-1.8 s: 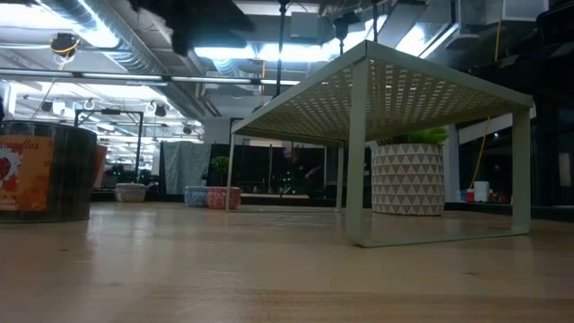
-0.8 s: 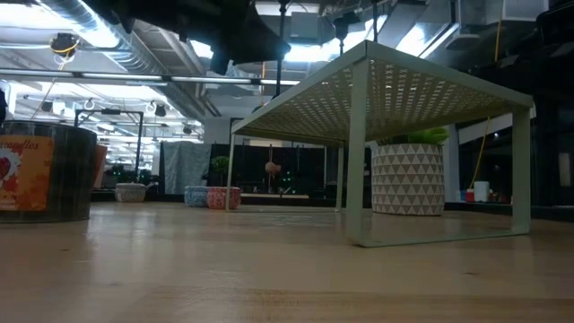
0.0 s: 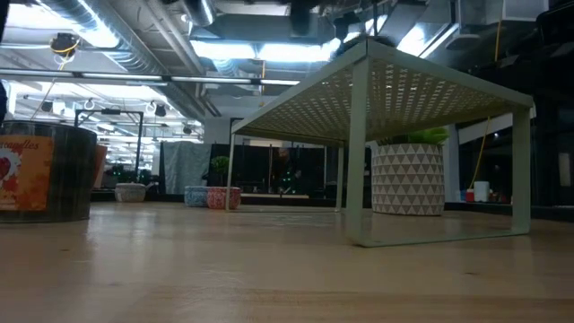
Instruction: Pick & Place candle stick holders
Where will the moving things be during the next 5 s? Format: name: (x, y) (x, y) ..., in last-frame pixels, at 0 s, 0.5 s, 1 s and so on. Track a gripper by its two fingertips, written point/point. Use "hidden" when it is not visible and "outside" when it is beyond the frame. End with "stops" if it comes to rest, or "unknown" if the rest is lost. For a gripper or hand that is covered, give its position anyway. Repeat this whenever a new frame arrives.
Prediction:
black candlestick holder: (362, 4) (425, 23) (422, 31) stops
robot's left gripper: outside outside (427, 12)/(428, 10) (425, 15)/(427, 12) (424, 20)/(429, 13) (412, 19)/(420, 2) outside outside (265, 2)/outside (222, 31)/(214, 10) (172, 8)/outside

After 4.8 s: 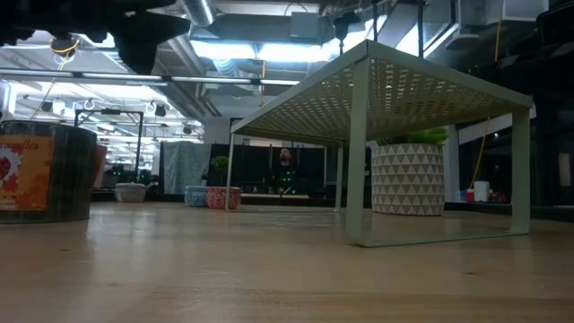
robot's left gripper: (188, 22)/outside (157, 4)/outside (120, 40)/(85, 11) (94, 56)/(52, 26) (40, 51)/outside (26, 74)/outside (6, 94)/outside (17, 95)/outside (18, 95)/outside (15, 95)/outside (1, 100)/outside

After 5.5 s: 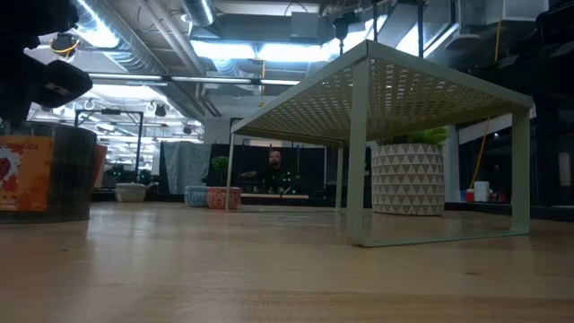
candle jar with orange label: (39, 171) (58, 173) (70, 174) (83, 175) (102, 175) (105, 175) (112, 175) (112, 174) (111, 174) (114, 175) (119, 172)
robot's left gripper: (13, 128)/outside (33, 138)/(16, 136) (43, 135)/(42, 135) (73, 136)/(73, 136) (100, 135)/(100, 135) (103, 129)/(103, 129) (105, 131)/(104, 131) (91, 130)/(83, 125) (102, 140)/(88, 135) (94, 144)/(94, 143) (99, 125)/(99, 125)

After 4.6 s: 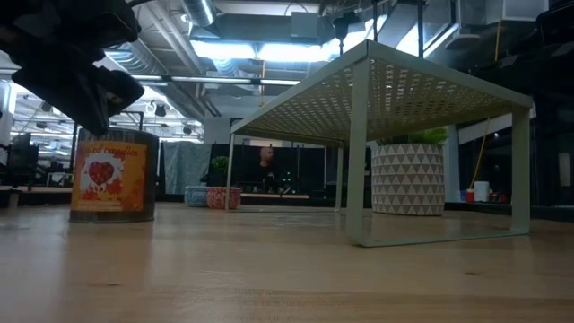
candle jar with orange label: (115, 175) (121, 172) (133, 159) (166, 99) (219, 62) (273, 62) (296, 83) (301, 94) stops
robot's left gripper: (95, 142)/(95, 142) (100, 127)/(100, 127) (124, 116)/(124, 116) (155, 57)/(155, 57) (210, 20)/(210, 20) (267, 19)/(267, 19) (291, 56)/(291, 56) (300, 70)/(300, 70) (302, 69)/(302, 69) (301, 65)/(298, 63) (285, 9)/(283, 6)

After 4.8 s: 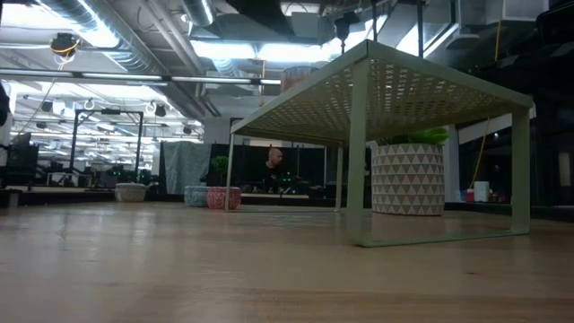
robot's left gripper: (294, 38)/(292, 37) (254, 4)/outside (208, 30)/(205, 23) (183, 54)/(178, 47) (160, 54)/(154, 47) (110, 39)/(98, 27) outside outside outside outside outside

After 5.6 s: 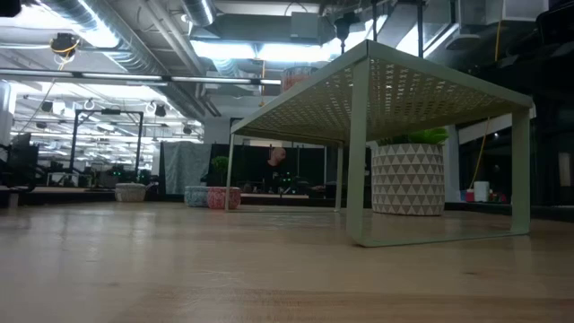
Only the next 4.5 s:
candle jar with brown label: hidden (29, 162) (125, 170) (154, 174) (172, 176) (175, 165) (178, 107) (219, 41) (269, 22) (307, 30)
robot's left gripper: outside outside (91, 124)/(90, 124) (146, 127)/(145, 127) (159, 128)/(159, 128) (162, 124)/(162, 124) (159, 55)/(159, 55) outside outside outside

